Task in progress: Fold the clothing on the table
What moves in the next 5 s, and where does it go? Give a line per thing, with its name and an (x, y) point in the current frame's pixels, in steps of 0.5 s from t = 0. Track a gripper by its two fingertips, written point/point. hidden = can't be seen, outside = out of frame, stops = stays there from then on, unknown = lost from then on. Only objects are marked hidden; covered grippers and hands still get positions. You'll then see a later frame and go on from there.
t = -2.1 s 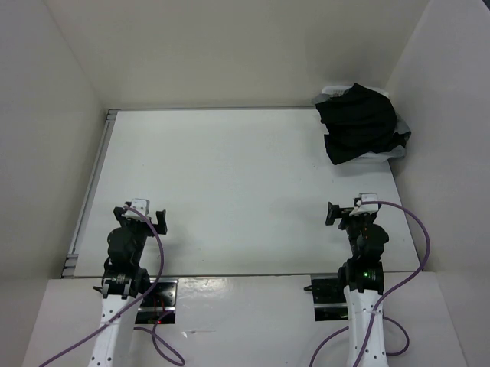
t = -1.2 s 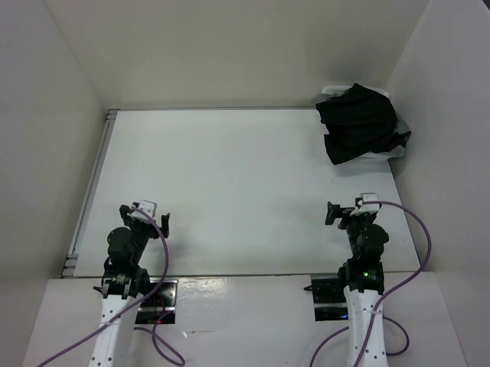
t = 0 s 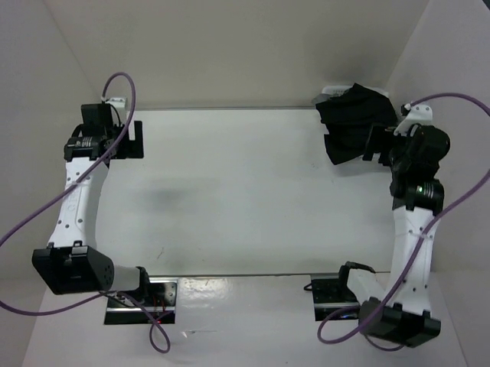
black pleated skirt: (358, 124) (358, 124) (358, 124) (356, 124) (354, 121) (342, 121) (288, 195) (286, 195) (282, 193) (266, 187) (251, 180)
robot's left gripper: (111, 150)/(140, 150) (119, 170)/(146, 170) (115, 174)/(143, 175) (107, 180)/(136, 179) (108, 181)/(137, 180) (108, 181)/(137, 180) (109, 180)/(138, 181) (107, 181)/(135, 181) stops
robot's right gripper: (368, 142)/(401, 143) (362, 146)/(387, 150) (359, 133)/(384, 137) (342, 130)/(363, 129) (369, 110)/(369, 110) (342, 87)/(346, 84) (302, 168)/(323, 153) (280, 212)/(292, 190) (271, 225)/(278, 209) (257, 211)/(257, 211) (220, 182)/(221, 181)

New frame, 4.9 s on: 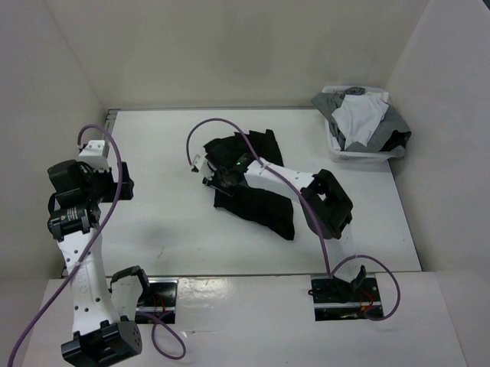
black pleated skirt: (253, 182) (244, 174) (243, 174) (243, 174) (243, 174) (243, 174) (241, 172) (237, 167) (227, 164) (196, 165) (191, 173)
robot's left gripper: (103, 182)/(132, 182) (122, 181)/(148, 186) (176, 194)/(194, 202) (188, 187)/(204, 192) (194, 191)/(211, 196) (198, 189)/(210, 192) (203, 196)/(207, 197) (198, 161)/(198, 161) (198, 155)/(198, 155) (163, 144)/(163, 144) (207, 146)/(208, 147)
robot's right gripper: (226, 189)/(226, 189) (206, 166)/(219, 143) (313, 161)/(337, 147) (337, 172)/(365, 164) (340, 175)/(368, 169) (340, 178)/(368, 173) (340, 178)/(367, 174) (326, 182)/(351, 174) (289, 200)/(305, 184) (263, 204)/(276, 185) (302, 174)/(323, 159)

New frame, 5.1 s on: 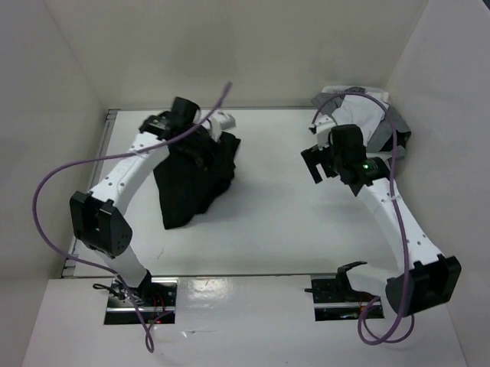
black pleated skirt: (193, 176) (200, 178) (205, 180) (205, 180) (205, 180) (210, 179) (229, 173) (253, 164) (253, 164) (257, 171) (259, 184)
robot's left gripper: (224, 168)/(230, 175) (229, 194)/(238, 210) (144, 177)/(166, 180) (132, 187)/(154, 187) (126, 187)/(149, 186) stops
robot's right gripper: (315, 170)/(340, 156) (315, 174)/(339, 162) (272, 175)/(290, 157) (237, 151)/(254, 136) (214, 162)/(229, 147) (230, 160)/(234, 156) (276, 145)/(288, 139) (273, 154)/(294, 141) (248, 171)/(266, 157) (263, 177)/(281, 165) (264, 192)/(281, 177)

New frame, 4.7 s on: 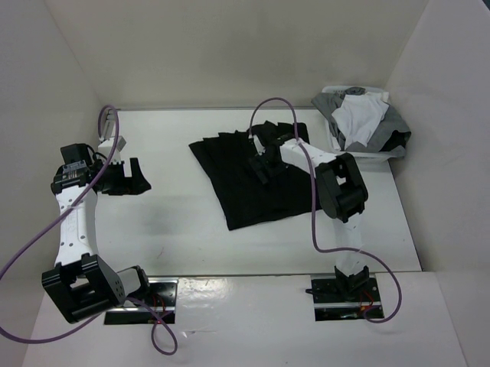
black pleated skirt: (259, 174) (259, 190) (267, 191) (267, 191) (267, 191) (267, 191) (267, 191) (267, 191) (265, 187) (261, 181) (254, 173)
robot's left gripper: (128, 186)/(150, 186) (128, 186)/(150, 186) (128, 186)/(150, 186) (160, 184)/(179, 192) (204, 191)/(219, 207) (210, 177)/(226, 190) (212, 172)/(228, 184) (206, 181)/(221, 193) (205, 181)/(221, 193) (194, 191)/(210, 203) (193, 200)/(209, 212)
robot's right gripper: (266, 182)/(284, 169) (266, 198)/(281, 181) (275, 195)/(289, 176) (296, 165)/(319, 153) (299, 173)/(322, 163) (308, 201)/(331, 190) (310, 205)/(332, 195) (306, 213)/(326, 203) (301, 216)/(322, 207) (304, 196)/(325, 185) (298, 167)/(317, 155)

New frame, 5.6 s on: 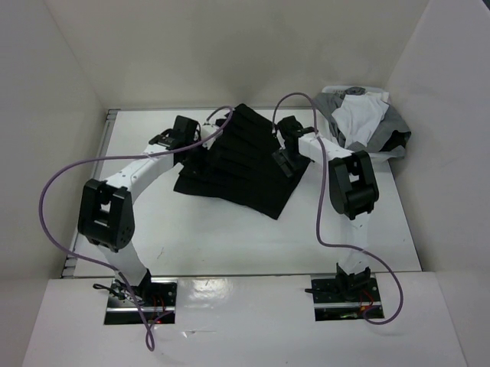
black pleated skirt: (246, 163) (246, 163) (246, 163) (241, 166) (235, 174) (234, 177) (234, 180) (234, 180) (234, 181) (238, 184) (239, 187)
robot's left gripper: (193, 162)/(211, 175) (199, 167)/(217, 177) (195, 173)/(213, 183) (191, 179)/(210, 189) (187, 191)/(206, 201) (197, 205)/(214, 217) (207, 209)/(221, 224) (194, 183)/(211, 196) (192, 193)/(210, 206) (202, 200)/(218, 214) (206, 196)/(222, 211)
robot's right gripper: (293, 175)/(312, 161) (298, 182)/(318, 168) (289, 178)/(308, 166) (280, 173)/(299, 161) (279, 178)/(298, 166) (279, 176)/(298, 164) (278, 172)/(296, 160) (279, 173)/(298, 161) (281, 176)/(299, 163) (279, 171)/(297, 158) (279, 168)/(297, 155)

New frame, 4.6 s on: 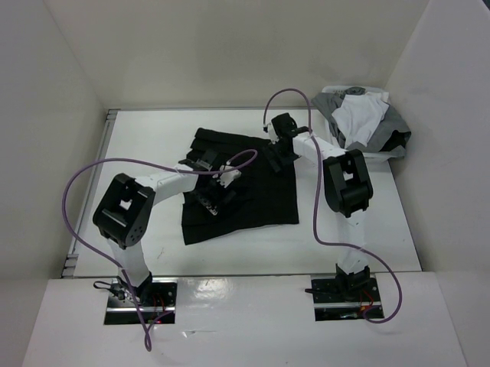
black pleated skirt: (239, 185) (239, 188) (239, 188) (239, 188) (239, 188) (243, 192) (249, 210) (246, 216) stops
robot's left gripper: (204, 201)/(219, 215) (205, 172)/(222, 187) (151, 167)/(174, 171) (126, 186)/(151, 184) (126, 188)/(149, 186) (127, 188)/(150, 186) (127, 187)/(151, 186) (137, 185)/(159, 185) (174, 168)/(189, 171) (188, 168)/(200, 170) (194, 165)/(204, 167)
robot's right gripper: (278, 169)/(297, 157) (279, 160)/(299, 147) (251, 173)/(270, 159) (239, 169)/(261, 160) (233, 162)/(254, 155) (244, 172)/(265, 166) (247, 191)/(268, 183) (242, 190)/(262, 179) (296, 170)/(319, 163) (314, 171)/(338, 167) (316, 173)/(339, 168)

